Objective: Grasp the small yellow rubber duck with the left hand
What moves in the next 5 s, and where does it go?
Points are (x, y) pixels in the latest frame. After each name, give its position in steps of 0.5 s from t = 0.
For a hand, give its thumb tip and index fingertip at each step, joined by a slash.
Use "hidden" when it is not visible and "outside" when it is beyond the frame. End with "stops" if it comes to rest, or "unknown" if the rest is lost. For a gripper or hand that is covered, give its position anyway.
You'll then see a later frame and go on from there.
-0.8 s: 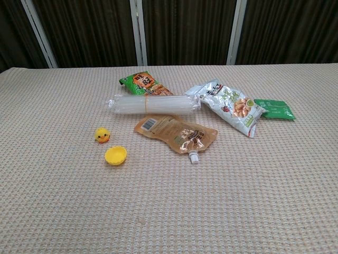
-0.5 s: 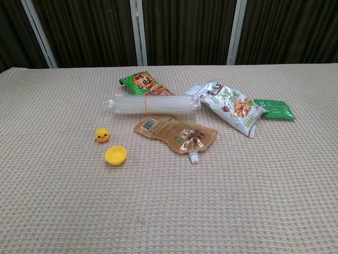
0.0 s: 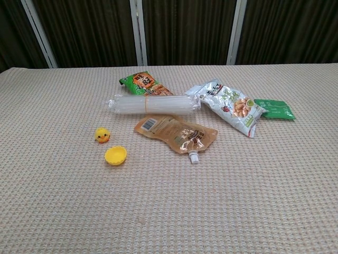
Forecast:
small yellow rubber duck: (102, 135) (102, 135) (102, 135) (102, 135) (102, 135) (103, 135) (108, 130) (105, 138) (103, 147) (108, 150) (114, 153)
left robot hand: outside outside outside (79, 136)/(86, 116) (95, 141)/(101, 123) (101, 143)/(104, 127) (106, 137)/(110, 123) (103, 147)/(109, 132) (100, 155)/(106, 141) (104, 157)/(112, 142) (105, 156)/(115, 138)

